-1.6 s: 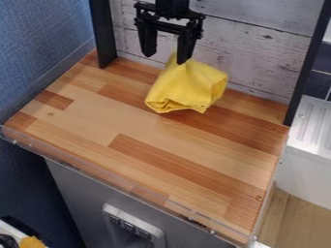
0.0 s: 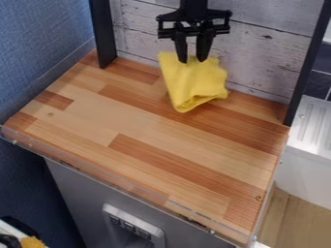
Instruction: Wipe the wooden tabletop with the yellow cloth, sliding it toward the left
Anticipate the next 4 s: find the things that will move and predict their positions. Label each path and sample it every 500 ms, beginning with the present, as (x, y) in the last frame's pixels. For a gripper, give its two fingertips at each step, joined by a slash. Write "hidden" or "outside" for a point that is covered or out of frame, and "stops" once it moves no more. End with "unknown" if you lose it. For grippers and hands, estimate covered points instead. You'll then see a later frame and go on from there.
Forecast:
yellow cloth: (192, 80) (191, 84) (189, 88) (188, 92) (187, 93) (173, 95) (138, 91) (129, 91) (123, 91)
black robot gripper: (184, 63)/(201, 62) (182, 72)/(195, 71) (180, 81)/(189, 81) (179, 91)/(184, 91) (176, 98)/(180, 98) (161, 98)/(165, 98) (126, 92)/(130, 92) (117, 91)/(121, 91) (112, 90)/(115, 91)

